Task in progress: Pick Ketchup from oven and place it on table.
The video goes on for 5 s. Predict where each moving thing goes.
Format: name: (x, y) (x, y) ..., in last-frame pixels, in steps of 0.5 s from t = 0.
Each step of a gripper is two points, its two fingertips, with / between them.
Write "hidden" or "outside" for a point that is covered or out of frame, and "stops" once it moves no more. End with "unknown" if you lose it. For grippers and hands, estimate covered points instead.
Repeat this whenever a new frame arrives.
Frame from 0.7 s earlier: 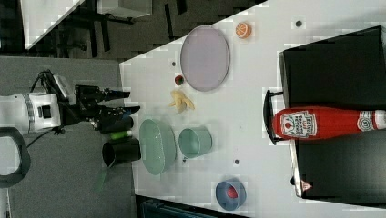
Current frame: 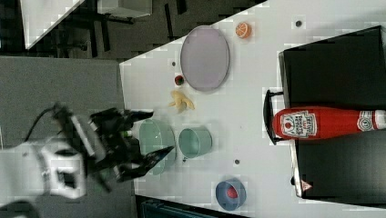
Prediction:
red ketchup bottle: (327, 123) (327, 123) (327, 123) (319, 121) (256, 102) (192, 83) (168, 91) (194, 109) (237, 111) stops
black robot gripper: (153, 114)/(174, 148) (202, 112)/(219, 146) (250, 110)/(264, 144) (286, 107)/(297, 140) (230, 92)/(243, 120) (173, 77)/(189, 100) (157, 89)/(171, 105) (185, 107)/(197, 120) (218, 107)/(231, 123) (182, 102)/(196, 123) (146, 98)/(161, 123)

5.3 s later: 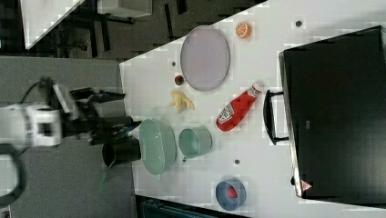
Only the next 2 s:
black robot gripper: (125, 95)/(141, 122) (125, 105)/(139, 133) stops

